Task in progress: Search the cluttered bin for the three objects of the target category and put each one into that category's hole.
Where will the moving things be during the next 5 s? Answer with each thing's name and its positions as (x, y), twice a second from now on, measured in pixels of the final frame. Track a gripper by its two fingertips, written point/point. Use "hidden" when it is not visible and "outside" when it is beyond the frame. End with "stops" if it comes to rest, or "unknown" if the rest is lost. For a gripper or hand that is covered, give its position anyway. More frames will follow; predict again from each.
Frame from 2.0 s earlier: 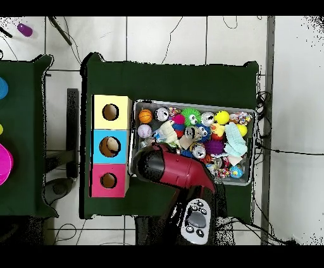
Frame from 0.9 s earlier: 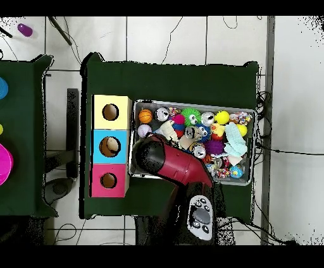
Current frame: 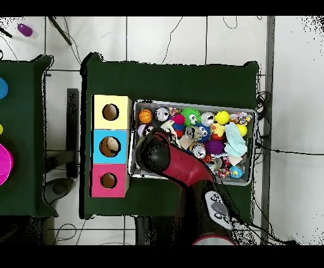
gripper: (157, 125)/(166, 129) (155, 124)/(165, 128) (153, 125)/(162, 129) (155, 127)/(164, 130) (160, 127)/(169, 130) (160, 127)/(169, 131) (156, 129)/(165, 132) (164, 133)/(164, 133) (164, 133)/(164, 133) (160, 132)/(169, 135) (158, 135)/(167, 138)

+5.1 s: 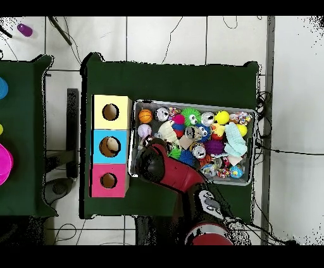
clear plastic bottle with blue label: (157, 144) (155, 144) (156, 146) (154, 143) (152, 146) (149, 146) stops
gripper: (157, 137)/(166, 140) (156, 149)/(165, 152) (157, 153)/(166, 157) (164, 156)/(164, 156) (165, 156)/(165, 156) (159, 155)/(168, 158) (154, 156)/(163, 158) (154, 157)/(164, 159) (154, 161)/(163, 163) (152, 167)/(161, 169) (151, 163)/(161, 166)

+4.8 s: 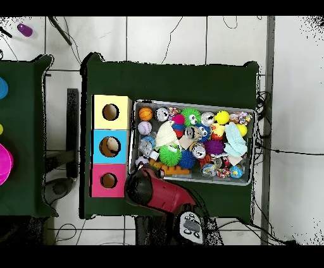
gripper: (151, 165)/(160, 168) (154, 155)/(164, 158) (156, 145)/(166, 148) (154, 142)/(164, 145) (152, 142)/(162, 145) (150, 142)/(159, 145) (149, 141)/(158, 143) (154, 137)/(163, 140) (159, 140)/(168, 143) (156, 146)/(165, 150) (151, 147)/(160, 152)

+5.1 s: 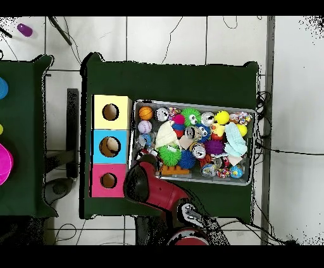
gripper: (151, 147)/(159, 151) (151, 147)/(160, 151) (152, 146)/(160, 151) (153, 145)/(161, 150) (148, 148)/(156, 153) (147, 148)/(155, 153) (153, 146)/(161, 152) (155, 146)/(163, 151) (154, 145)/(161, 151) (144, 155)/(151, 161) (143, 156)/(151, 162)

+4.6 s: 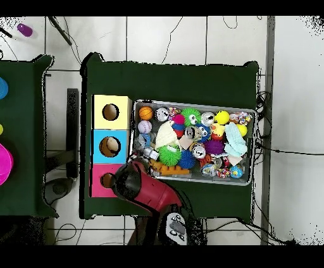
gripper: (142, 156)/(150, 162) (144, 156)/(152, 162) (150, 153)/(157, 160) (148, 149)/(155, 155) (148, 142)/(156, 147) (150, 138)/(158, 144) (153, 138)/(160, 144) (159, 140)/(159, 140) (158, 139)/(160, 141) (158, 136)/(166, 143) (179, 136)/(184, 145)

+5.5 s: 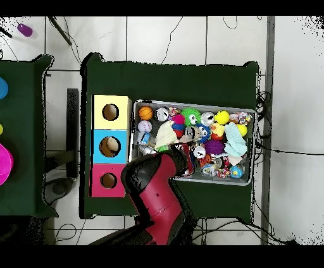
gripper: (198, 147)/(201, 158) (183, 156)/(182, 167) (180, 158)/(179, 169) (169, 151)/(167, 162) (154, 155)/(153, 165) (143, 155)/(142, 165) (140, 146)/(138, 156) (150, 143)/(149, 152) (147, 145)/(147, 155) (145, 147)/(145, 153) (141, 153)/(141, 153)

